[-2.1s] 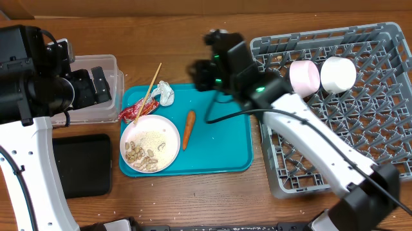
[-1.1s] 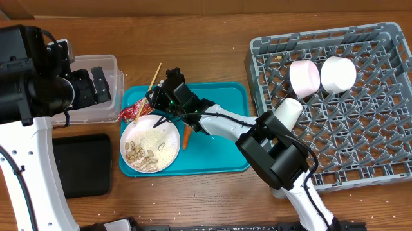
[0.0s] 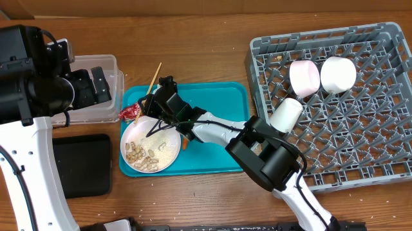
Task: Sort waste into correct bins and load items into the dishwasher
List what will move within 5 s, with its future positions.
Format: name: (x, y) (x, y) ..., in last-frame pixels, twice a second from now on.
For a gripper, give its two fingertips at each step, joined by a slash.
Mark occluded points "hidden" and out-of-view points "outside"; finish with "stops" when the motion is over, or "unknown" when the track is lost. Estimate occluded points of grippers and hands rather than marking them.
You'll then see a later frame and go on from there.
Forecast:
wooden chopstick: (147, 93) (149, 93) (153, 94) (145, 90) (155, 74) (224, 64) (284, 79) (275, 87) stops
pale pink plate: (151, 144) (150, 146) (148, 151) (148, 153) (150, 157) stops
rice and peanut scraps: (150, 152) (149, 154) (146, 158) (145, 160) stops
robot's left gripper: (68, 99)/(108, 87) (68, 99)/(108, 87) (68, 99)/(108, 87) (68, 99)/(108, 87) (68, 99)/(108, 87) (68, 99)/(108, 87) (68, 99)/(108, 87) (68, 99)/(108, 87) (74, 97)/(111, 82) (127, 94)/(152, 83) (141, 102)/(168, 97)
robot's right gripper: (141, 101)/(149, 103) (139, 102)/(147, 104) (144, 107)/(148, 108) (143, 109)/(144, 109) (145, 91)/(146, 91) (245, 77)/(246, 77) (283, 109)/(283, 109) (269, 107)/(283, 105) (273, 93)/(290, 91) (295, 102)/(305, 101) (268, 88)/(268, 88)

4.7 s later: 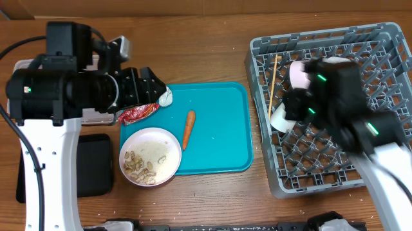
orange carrot: (189, 129) (189, 129) (189, 129) (189, 129) (189, 129) (189, 129) (185, 132) (150, 133) (103, 158) (78, 180) (73, 183)
robot's left gripper: (140, 95)/(165, 88) (139, 105)/(166, 100) (135, 105)/(164, 100) (144, 109)/(168, 108) (171, 120)/(189, 120) (182, 123)/(196, 124) (187, 125)/(189, 125) (156, 109)/(160, 108) (83, 161)/(87, 156) (67, 175)/(72, 161) (140, 96)/(167, 90)
robot's right gripper: (283, 99)/(286, 99) (275, 80)/(275, 80) (269, 79)/(269, 79) (286, 66)/(294, 67) (313, 113)/(352, 106) (309, 130)/(347, 124) (308, 136)/(345, 131) stops

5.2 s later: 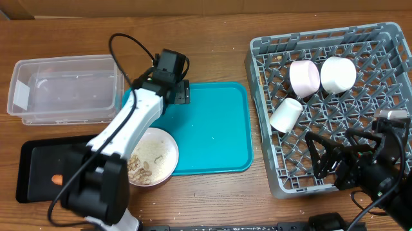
red foil wrapper: hidden (142, 112) (143, 112) (143, 112) (144, 112) (115, 108) (86, 103) (66, 101) (61, 103) stops
pale pink plate: (147, 157) (147, 157) (147, 157) (147, 157) (147, 157) (147, 157) (147, 157) (147, 157) (147, 157) (145, 154) (146, 143)
rice and peanut scraps: (143, 163) (143, 163) (143, 163) (143, 163) (143, 163) (143, 163) (143, 163) (143, 163) (143, 163) (141, 160) (143, 151)
robot's left gripper: (153, 92)/(179, 91) (167, 94)/(167, 94) (147, 73)/(148, 73) (81, 81)/(101, 71) (146, 94)/(165, 95) (153, 112)/(153, 112) (117, 63)/(118, 63) (99, 87)/(120, 82) (169, 145)/(182, 144) (174, 149)/(174, 149) (174, 139)/(174, 139)

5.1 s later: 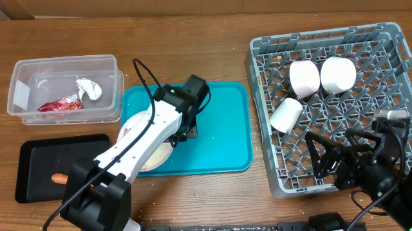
pale pink plate: (146, 141) (131, 144) (100, 149) (89, 150) (75, 142) (73, 139) (97, 121) (158, 116) (223, 83) (270, 44) (275, 66)
rice and peanut scraps: (143, 149) (127, 152) (97, 161) (88, 175) (86, 173) (84, 171) stops
robot's left gripper: (175, 135)/(175, 135) (158, 129)/(159, 129) (122, 137)/(122, 137) (100, 144)/(100, 144) (81, 142)/(81, 141) (80, 140)/(80, 140) (108, 126)/(108, 126) (179, 118)/(179, 118) (245, 76)/(245, 76) (283, 55)/(283, 55) (275, 66)/(275, 66)

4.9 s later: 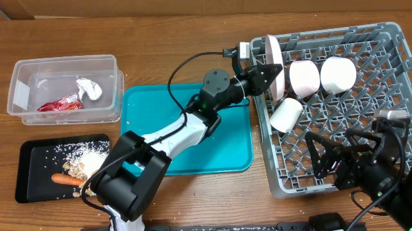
robot's left gripper: (279, 66)/(279, 66) (229, 94)/(255, 88) (112, 104)/(158, 102) (105, 103)/(151, 101) (109, 101)/(154, 99) (113, 99)/(158, 98) (116, 98)/(160, 98) (54, 159)/(97, 140) (87, 141)/(125, 134) (97, 143)/(133, 138) (98, 143)/(134, 138)
robot's right gripper: (308, 136)/(345, 131) (308, 136)/(345, 131) (308, 136)/(345, 131) (314, 141)/(353, 135) (290, 133)/(323, 125) (276, 139)/(305, 129) stops

